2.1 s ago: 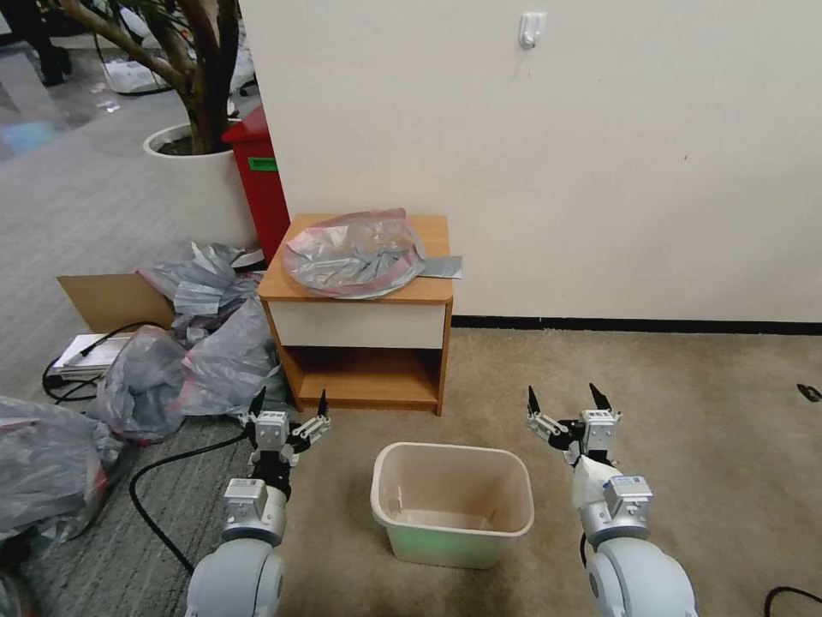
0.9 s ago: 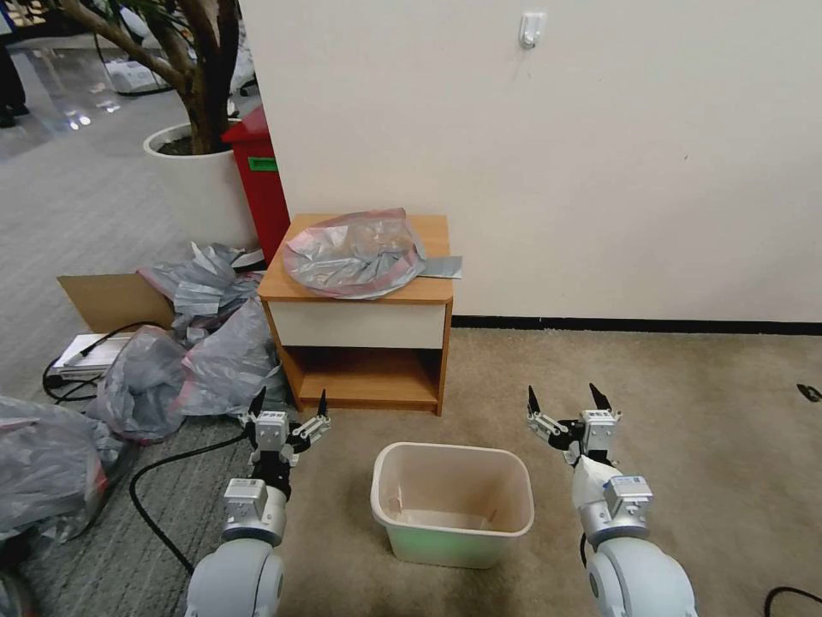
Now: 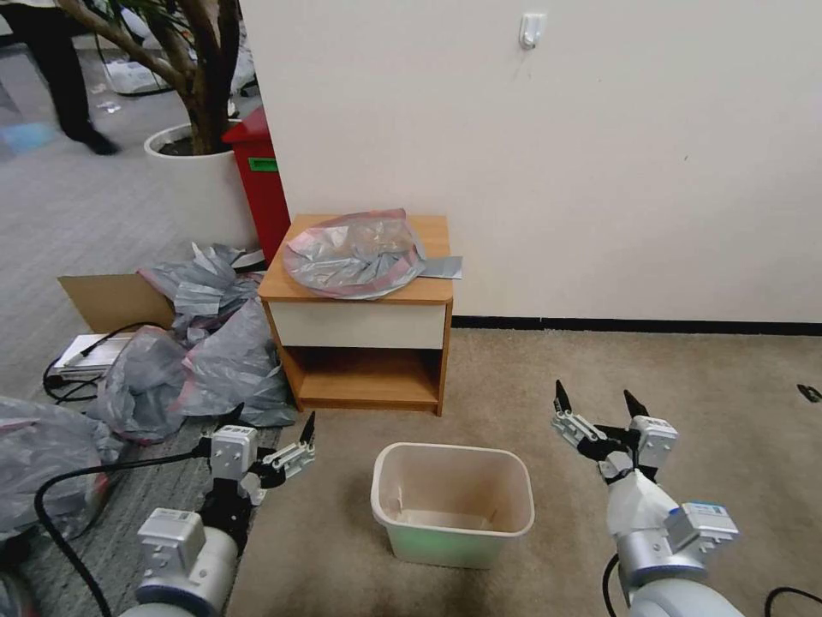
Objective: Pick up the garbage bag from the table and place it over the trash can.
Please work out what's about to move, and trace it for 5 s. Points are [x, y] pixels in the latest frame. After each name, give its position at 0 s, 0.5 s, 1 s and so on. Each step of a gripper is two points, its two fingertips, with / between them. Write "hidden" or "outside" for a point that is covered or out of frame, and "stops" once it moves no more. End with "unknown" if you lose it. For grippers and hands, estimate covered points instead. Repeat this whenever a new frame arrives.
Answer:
gray garbage bag: [360, 256] [360, 256] [360, 256] [360, 256] [360, 256] [360, 255] [360, 255] [361, 268] [360, 322] [389, 415] [409, 407]
robot's left gripper: [245, 405]/[315, 412] [212, 406]/[286, 409] [199, 417]/[274, 420] [190, 424]/[266, 428] [185, 429]/[261, 433] [186, 433]/[263, 436] [188, 431]/[265, 435] [193, 430]/[269, 434] [203, 428]/[279, 434] [212, 430]/[287, 436] [212, 428]/[288, 434]
robot's right gripper: [626, 393]/[559, 383] [600, 368]/[548, 352] [535, 305]/[509, 277] [486, 287]/[475, 250] [468, 289]/[458, 254] [456, 273]/[451, 254] [454, 265]/[453, 262] [460, 272]/[460, 272] [465, 325]/[465, 325] [464, 401]/[464, 401] [482, 423]/[482, 423]

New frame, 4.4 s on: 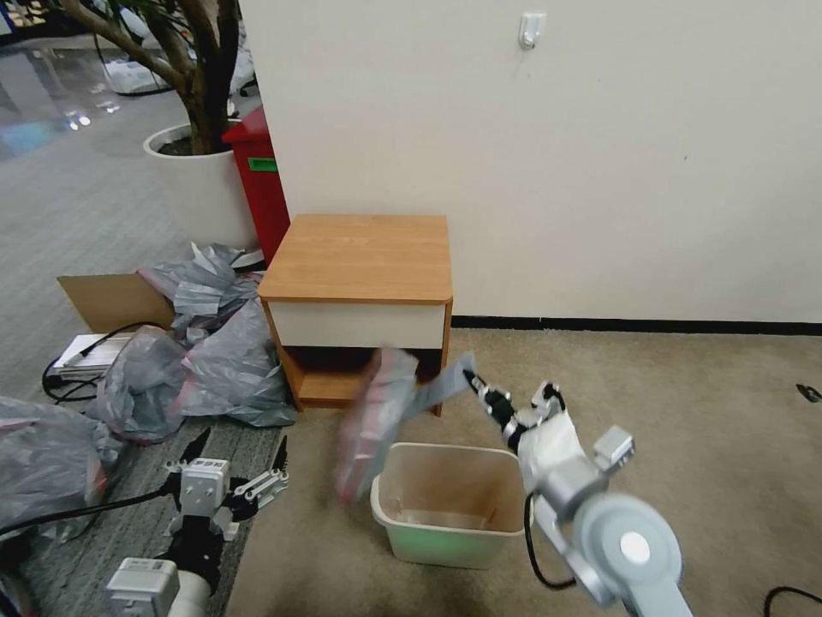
gray garbage bag: [385, 416] [405, 409] [425, 401] [377, 400] [325, 427] [321, 462] [337, 477] [360, 477] [381, 476] [399, 474] [401, 473]
robot's left gripper: [212, 430]/[287, 437] [211, 428]/[287, 435] [216, 425]/[291, 432] [192, 423]/[271, 428] [169, 418]/[251, 420] [168, 419]/[250, 421] [173, 418]/[255, 419] [178, 412]/[259, 415] [183, 408]/[264, 411] [228, 410]/[302, 419] [283, 426]/[349, 442]
robot's right gripper: [465, 378]/[465, 378] [480, 426]/[480, 426] [456, 402]/[456, 402] [394, 384]/[394, 384] [356, 378]/[356, 378] [366, 398]/[366, 398] [442, 408]/[442, 408] [493, 454]/[493, 454] [513, 479]/[498, 467] [539, 481]/[500, 447] [557, 483]/[512, 445]

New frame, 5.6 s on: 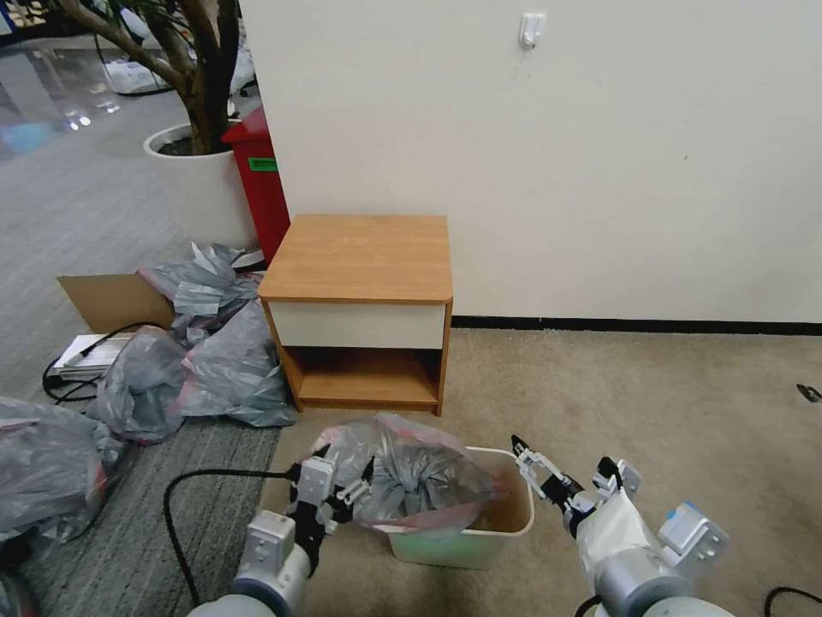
gray garbage bag: [406, 474] [417, 483] [421, 483] [422, 483] [422, 486] [420, 491] [413, 485] [399, 459] [393, 445] [395, 446] [401, 452]
pale green trash can: [451, 504] [451, 504] [451, 504] [451, 504] [452, 505] [454, 507] [450, 496] [436, 466] [430, 454] [441, 457] [444, 463]
robot's left gripper: [330, 444]/[374, 456] [347, 468]/[388, 479] [361, 466]/[400, 475] [366, 470]/[403, 476] [361, 469]/[394, 474] [372, 477]/[395, 480] [381, 457]/[386, 457] [362, 430]/[367, 431] [353, 417]/[359, 418] [364, 416]/[370, 417] [365, 420]/[370, 421]
robot's right gripper: [560, 476]/[514, 439] [568, 475]/[521, 437] [573, 478]/[525, 439] [582, 483]/[533, 444] [579, 485]/[530, 447] [581, 485]/[532, 447] [557, 444]/[504, 422] [476, 440]/[418, 457] [462, 435]/[408, 459] [443, 427]/[417, 436] [446, 415]/[445, 415]

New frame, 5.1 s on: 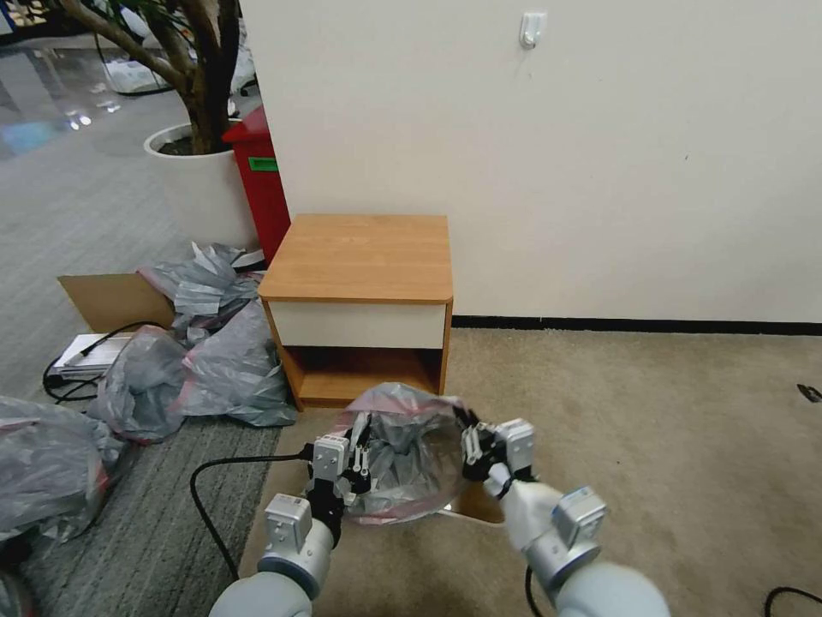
gray garbage bag: [402, 454] [430, 447] [438, 445] [421, 428] [401, 408] [393, 400] [393, 400] [392, 397] [397, 395] [403, 393] [407, 392]
pale green trash can: [444, 464] [462, 479] [475, 486] [453, 461] [429, 441] [423, 432] [426, 432] [425, 429] [421, 418] [416, 407] [414, 400]
robot's left gripper: [365, 421]/[370, 422] [381, 426]/[386, 427] [391, 428]/[397, 429] [377, 422]/[382, 423] [352, 408]/[357, 408] [346, 398]/[350, 398] [348, 396]/[353, 396] [348, 400]/[353, 399] [343, 389]/[348, 389] [341, 381]/[346, 380] [339, 379]/[343, 378]
robot's right gripper: [452, 406]/[452, 406] [484, 361]/[484, 361] [491, 362]/[490, 362] [511, 362]/[494, 369] [487, 413]/[441, 420] [461, 439]/[419, 435] [438, 437]/[422, 435] [430, 431]/[429, 431] [439, 442]/[439, 442] [458, 446]/[457, 446] [480, 433]/[480, 433]

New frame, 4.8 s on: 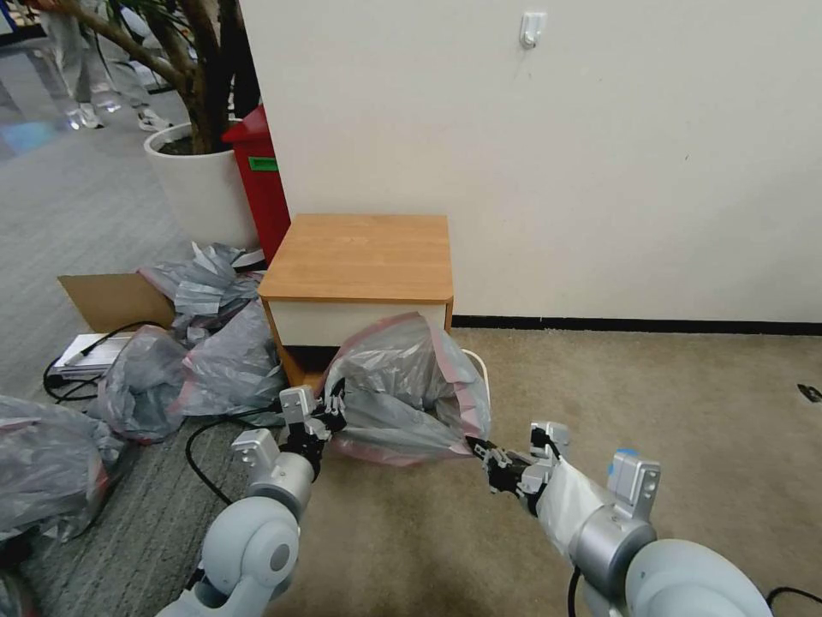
gray garbage bag: [406, 392] [408, 393] [411, 393] [416, 398] [421, 401] [426, 399] [431, 398] [441, 406] [446, 415] [446, 415] [442, 407]
pale green trash can: [414, 400] [415, 402] [416, 403] [421, 408] [426, 411] [431, 410] [436, 412] [443, 425] [449, 435] [444, 432] [444, 425]
robot's left gripper: [339, 380]/[343, 379] [340, 379]/[344, 379] [342, 383]/[346, 382] [349, 384]/[353, 383] [357, 383]/[361, 382] [362, 381]/[366, 381] [365, 382]/[370, 381] [371, 395]/[375, 395] [374, 399]/[378, 399] [372, 395]/[376, 395] [371, 392]/[374, 391]
robot's right gripper: [471, 438]/[471, 438] [479, 428]/[476, 428] [518, 362]/[482, 368] [494, 357]/[434, 380] [505, 363]/[449, 385] [504, 361]/[478, 371] [493, 358]/[493, 358] [515, 357]/[515, 357] [519, 384]/[519, 384] [518, 399]/[518, 399] [515, 396]/[514, 396]

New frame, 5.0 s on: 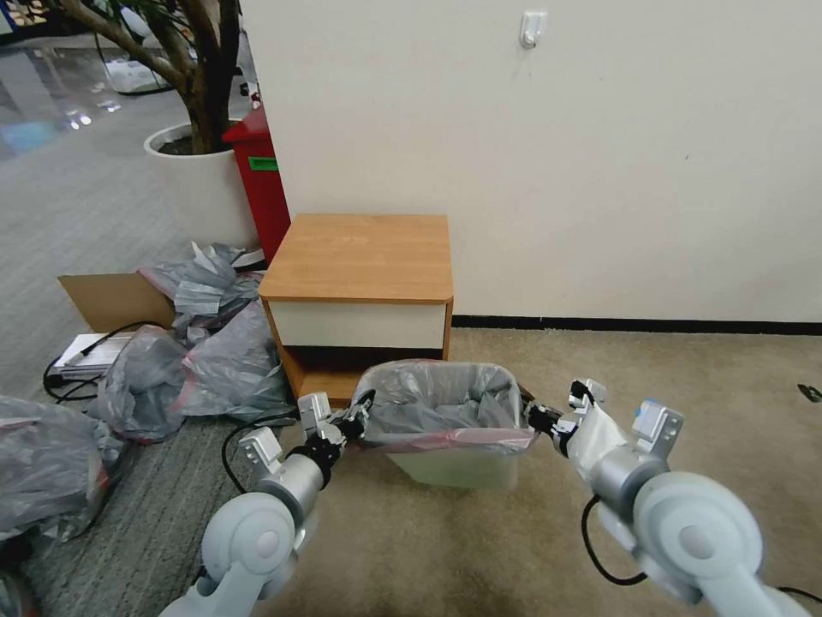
gray garbage bag: [442, 407] [446, 409] [448, 406] [449, 403] [452, 402] [454, 406] [456, 407] [457, 405] [449, 400] [444, 410] [442, 425]
robot's left gripper: [371, 392]/[374, 391] [378, 394]/[381, 392] [387, 395]/[390, 394] [388, 385]/[391, 384] [380, 374]/[383, 372] [378, 371]/[381, 369] [377, 366]/[380, 364] [380, 365]/[383, 362] [367, 379]/[371, 377] [367, 387]/[370, 385] [367, 390]/[371, 390]
robot's right gripper: [515, 396]/[514, 396] [525, 396]/[525, 396] [542, 384]/[542, 384] [546, 392]/[546, 392] [547, 391]/[546, 391] [551, 398]/[551, 398] [549, 401]/[549, 401] [553, 407]/[552, 407] [570, 391]/[550, 388] [594, 392]/[548, 375] [483, 344]/[436, 376]

